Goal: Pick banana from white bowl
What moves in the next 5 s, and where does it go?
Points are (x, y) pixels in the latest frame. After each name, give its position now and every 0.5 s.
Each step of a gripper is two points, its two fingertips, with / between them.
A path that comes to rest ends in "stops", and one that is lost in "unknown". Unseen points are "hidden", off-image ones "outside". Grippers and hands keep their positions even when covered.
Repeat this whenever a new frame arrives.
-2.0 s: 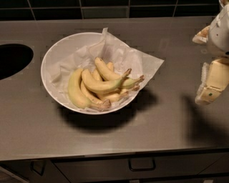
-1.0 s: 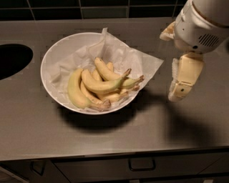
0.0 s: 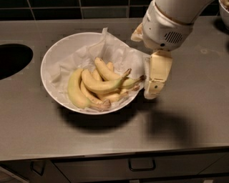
robot gripper: (150, 97)/(133, 39) (133, 97)/(118, 42) (130, 98)/(115, 43) (122, 99)/(111, 52) (115, 99)/(104, 59) (111, 102)/(100, 65) (109, 103)/(101, 69) (110, 98)/(103, 68) (109, 94)/(103, 67) (108, 92)/(103, 68) (108, 92)/(103, 69)

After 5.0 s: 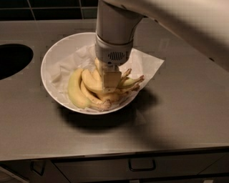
robot gripper: (108, 92)/(103, 69) (108, 94)/(103, 70) (108, 95)/(103, 72) (106, 98)/(101, 75) (105, 100)/(100, 76) (105, 97)/(101, 81) (104, 95)/(102, 83) (105, 96)/(102, 83) (104, 97)/(101, 82) (105, 105)/(100, 75) (105, 106)/(101, 76)

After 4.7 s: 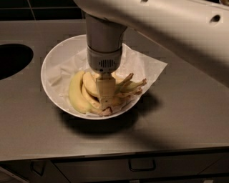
yellow banana: (105, 87) (105, 86) (104, 86) (104, 85) (104, 86) (104, 86) (104, 86) (104, 87) (104, 84) (105, 81) (106, 77)
robot gripper: (105, 108)/(100, 73) (105, 104)/(101, 77) (104, 100)/(101, 82) (104, 98)/(102, 85) (103, 99)/(101, 86) (103, 99)/(101, 86) (103, 99)/(101, 86) (103, 99)/(101, 86) (104, 96)/(102, 84) (106, 92)/(104, 80) (109, 87)/(106, 75)

